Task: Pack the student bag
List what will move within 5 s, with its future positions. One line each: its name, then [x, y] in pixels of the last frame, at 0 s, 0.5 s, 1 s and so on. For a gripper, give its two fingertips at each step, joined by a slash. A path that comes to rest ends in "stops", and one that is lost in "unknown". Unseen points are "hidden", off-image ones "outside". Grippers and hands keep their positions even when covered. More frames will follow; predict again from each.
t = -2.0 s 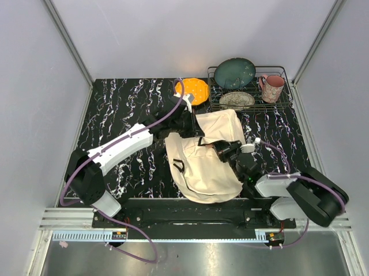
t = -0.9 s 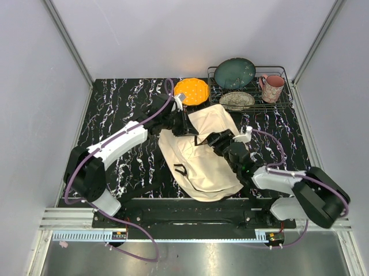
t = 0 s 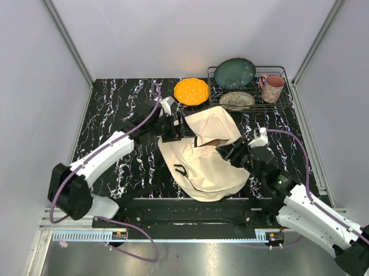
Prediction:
cream backpack: [205, 154] [206, 155] [206, 155] [207, 155] [208, 155] [209, 155] [209, 155] [204, 154] [199, 154] [195, 153] [191, 152]
robot's left gripper: [181, 138]/[195, 135] [166, 150]/[182, 147] [169, 150]/[185, 145] [176, 150]/[188, 145] [180, 149]/[186, 147] [183, 148]/[185, 147] [184, 147]/[184, 147] [179, 146]/[179, 146] [169, 147]/[169, 147] [162, 146]/[162, 146] [160, 145]/[162, 144]
robot's right gripper: [217, 148]/[224, 152] [203, 145]/[210, 146] [199, 146]/[206, 147] [197, 141]/[204, 142] [196, 142]/[202, 143] [198, 146]/[200, 146] [206, 143]/[206, 143] [216, 143]/[216, 143] [220, 141]/[220, 141] [216, 140]/[216, 140] [214, 138]/[214, 138]

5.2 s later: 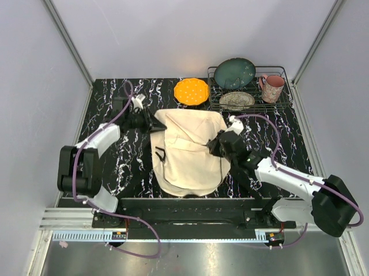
cream backpack: [190, 152] [188, 150] [188, 150] [189, 150] [190, 151] [189, 151] [186, 151] [180, 150] [180, 151] [184, 152] [186, 153]
robot's left gripper: [165, 128]/[167, 127] [161, 133]/[170, 127] [162, 136]/[174, 131] [164, 136]/[179, 135] [171, 138]/[171, 138] [166, 138]/[166, 138] [163, 139]/[163, 139] [158, 138]/[158, 138] [157, 140]/[158, 140] [161, 148]/[169, 147] [162, 150]/[170, 148]
robot's right gripper: [209, 144]/[209, 144] [208, 148]/[208, 148] [208, 148]/[208, 148] [209, 149]/[209, 149] [212, 148]/[212, 148] [216, 152]/[216, 152] [217, 153]/[217, 153] [212, 150]/[212, 150] [210, 148]/[211, 148] [215, 144]/[220, 147] [203, 143]/[207, 145]

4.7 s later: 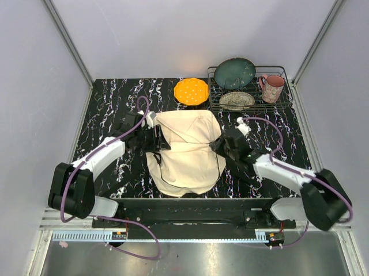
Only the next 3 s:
cream backpack: [186, 153] [186, 152] [185, 152] [183, 152] [184, 152] [194, 154] [197, 154]
robot's left gripper: [163, 150]/[170, 148] [162, 150]/[170, 149] [154, 148]/[170, 146] [137, 165]/[155, 159] [155, 166]/[171, 162] [152, 157]/[170, 153] [127, 150]/[146, 143]
robot's right gripper: [211, 144]/[214, 146] [199, 138]/[201, 138] [208, 141]/[221, 144] [214, 161]/[228, 166] [210, 163]/[211, 163] [221, 160]/[233, 166] [240, 155]/[254, 163]

